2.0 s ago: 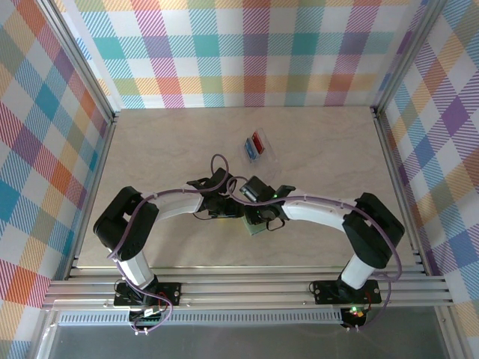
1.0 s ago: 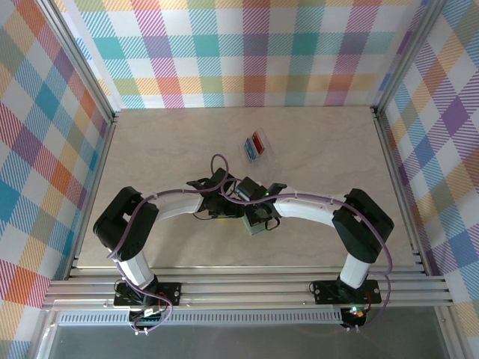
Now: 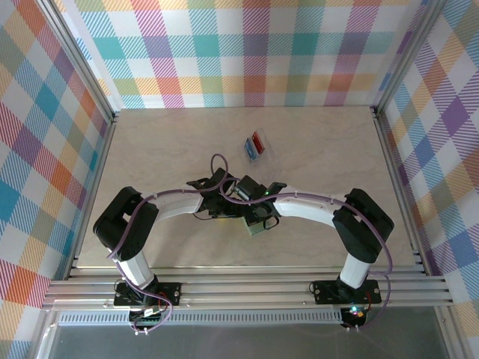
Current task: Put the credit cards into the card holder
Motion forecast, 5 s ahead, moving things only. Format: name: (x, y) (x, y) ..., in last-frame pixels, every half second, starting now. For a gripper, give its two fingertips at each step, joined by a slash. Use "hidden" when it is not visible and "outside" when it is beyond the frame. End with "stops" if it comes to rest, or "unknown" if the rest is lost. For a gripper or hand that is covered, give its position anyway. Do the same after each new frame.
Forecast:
robot's left gripper: (228, 214)/(241, 214) (228, 214)/(242, 214) (229, 214)/(242, 214) (229, 214)/(242, 213) (230, 214)/(243, 213) (231, 214)/(244, 213) (230, 214)/(243, 214) (208, 199)/(231, 197) (170, 184)/(198, 177) (131, 189)/(158, 180) (141, 185)/(166, 178)
robot's right gripper: (254, 215)/(255, 214) (254, 215)/(255, 215) (255, 216)/(255, 216) (255, 216)/(255, 216) (256, 216)/(256, 216) (255, 216)/(256, 216) (254, 214)/(256, 215) (250, 211)/(262, 211) (250, 196)/(273, 194) (304, 171)/(332, 174) (317, 167)/(344, 169)

